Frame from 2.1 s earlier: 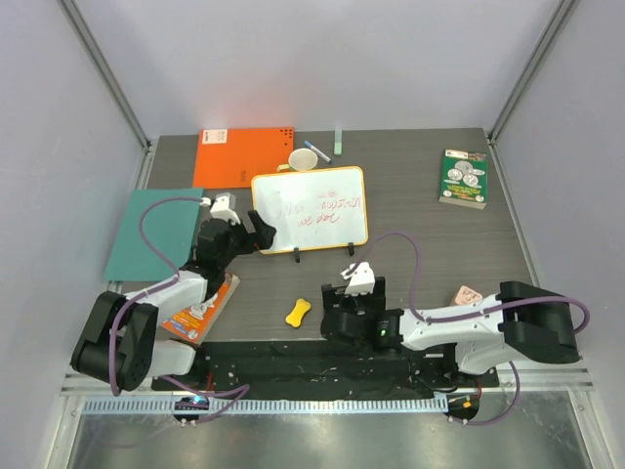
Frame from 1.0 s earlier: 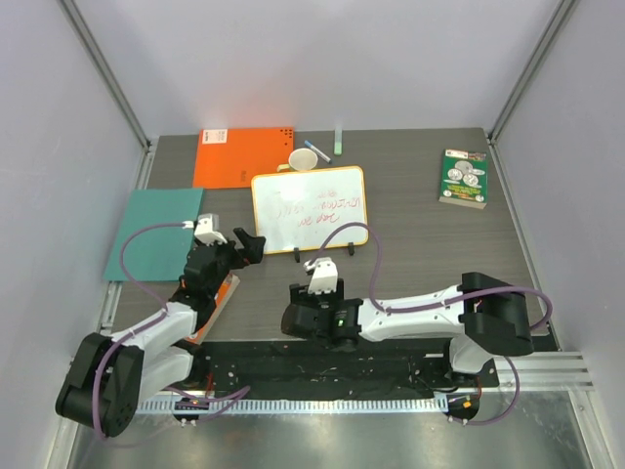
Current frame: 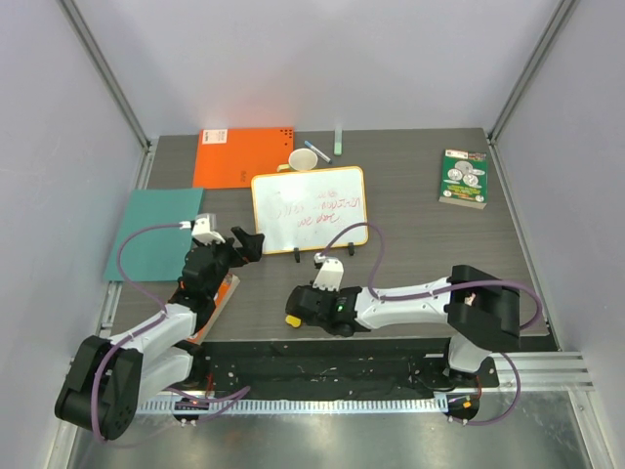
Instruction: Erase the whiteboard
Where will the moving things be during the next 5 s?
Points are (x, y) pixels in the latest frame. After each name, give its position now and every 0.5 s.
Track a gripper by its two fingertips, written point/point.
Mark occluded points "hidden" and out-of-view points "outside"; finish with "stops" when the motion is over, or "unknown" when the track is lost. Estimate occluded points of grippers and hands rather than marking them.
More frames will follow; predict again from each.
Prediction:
yellow bone-shaped eraser: (298, 313) (297, 312) (296, 312) (293, 312) hidden hidden hidden (334, 243) (331, 241) (329, 237) (327, 233)
robot's left gripper: (233, 238)/(261, 234) (233, 238)/(260, 233) (232, 238)/(260, 233) (232, 238)/(260, 233) (232, 238)/(259, 233) (231, 238)/(259, 232) (226, 225)/(256, 219) (232, 219)/(256, 212) (250, 208)/(268, 205) (251, 202)/(269, 200) (262, 200)/(274, 195)
robot's right gripper: (308, 311)/(308, 311) (307, 311)/(307, 311) (305, 305)/(317, 304) (282, 304)/(307, 299) (288, 311)/(303, 307) (290, 311)/(300, 308) (301, 300)/(311, 298) (332, 251)/(342, 250) (329, 242)/(338, 241) (327, 242)/(336, 241) (325, 236)/(335, 234)

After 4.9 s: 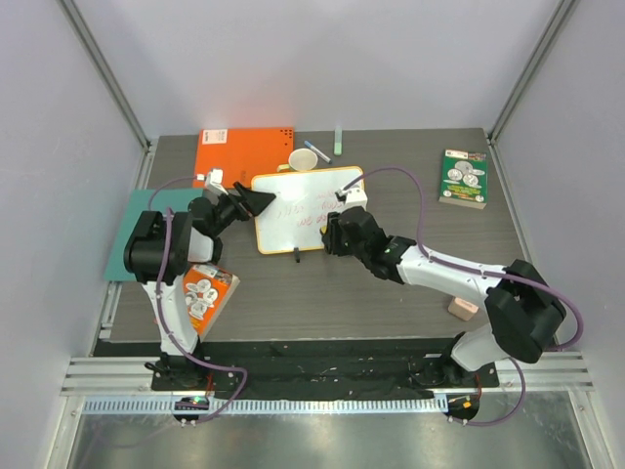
yellow bone-shaped eraser: (327, 234) (326, 231) (326, 228) (332, 216) hidden (314, 203) (293, 201) (322, 188) (281, 209) (309, 206) hidden
robot's left gripper: (261, 198)/(274, 194) (262, 199)/(274, 195) (262, 195)/(272, 192) (273, 186)/(274, 185) (273, 187)/(274, 187) (272, 188)/(272, 188) (271, 190)/(272, 190) (272, 191)/(273, 190) stops
robot's right gripper: (325, 237)/(335, 235) (324, 235)/(334, 233) (325, 232)/(334, 231) (329, 221)/(339, 219) (337, 208)/(346, 207) (295, 203)/(304, 201) (278, 203)/(287, 201) (325, 186)/(334, 186) (271, 212)/(279, 209) (310, 205)/(319, 205) (295, 218)/(304, 217)

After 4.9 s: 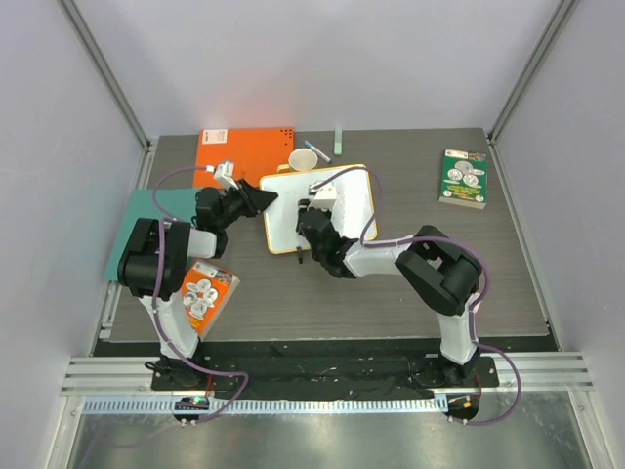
yellow-framed whiteboard: (318, 209) (318, 207) (318, 206) (318, 200) (327, 189) (329, 187) (329, 187) (328, 188) stops
robot's left gripper: (272, 195)/(276, 195) (267, 194)/(272, 194) (266, 193)/(270, 193) (265, 193)/(265, 193) (267, 196)/(274, 196) (269, 176)/(278, 176) (283, 172)/(286, 172) (282, 178)/(283, 178) (281, 187)/(282, 187) stops
robot's right gripper: (303, 213)/(312, 213) (327, 215)/(336, 216) (335, 209)/(344, 209) (291, 223)/(300, 221) (337, 217)/(346, 218) (336, 218)/(345, 218) (335, 218)/(344, 217) (335, 219)/(344, 218) (346, 210)/(355, 210) (350, 183)/(359, 183) (332, 177)/(341, 176)

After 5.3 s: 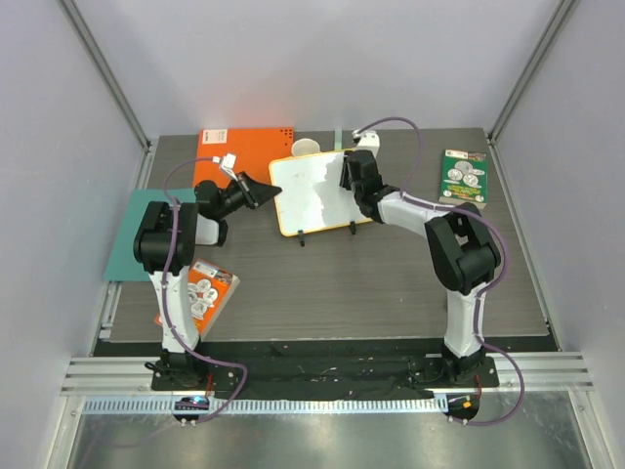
robot's right gripper: (347, 171)/(355, 172) (365, 185)/(373, 186) (323, 188)/(332, 187) (358, 175)/(367, 176) (371, 181)/(380, 182) (357, 180)/(365, 180) (340, 175)/(349, 175) (368, 170)/(376, 171) (370, 177)/(378, 178) (329, 194)/(338, 193) (309, 192)/(317, 191)

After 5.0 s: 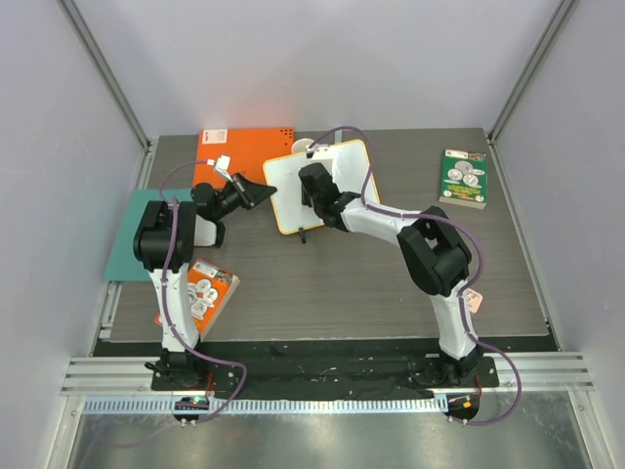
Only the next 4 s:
yellow bone-shaped eraser: hidden hidden hidden hidden hidden hidden (351, 262) hidden (353, 280)
robot's left gripper: (276, 189)/(276, 189) (274, 188)/(275, 188) (275, 188)/(275, 188) (275, 188)/(275, 188) (281, 193)/(281, 192) (278, 194)/(280, 194) (274, 205)/(281, 204) (248, 192)/(268, 192) (233, 215)/(262, 210)
robot's right gripper: (307, 191)/(316, 190) (286, 176)/(295, 175) (283, 179)/(292, 177) (290, 208)/(298, 206) (307, 221)/(316, 219) (331, 232)/(340, 231) (349, 277)/(358, 276) (338, 273)/(370, 269) (405, 210)/(438, 219)

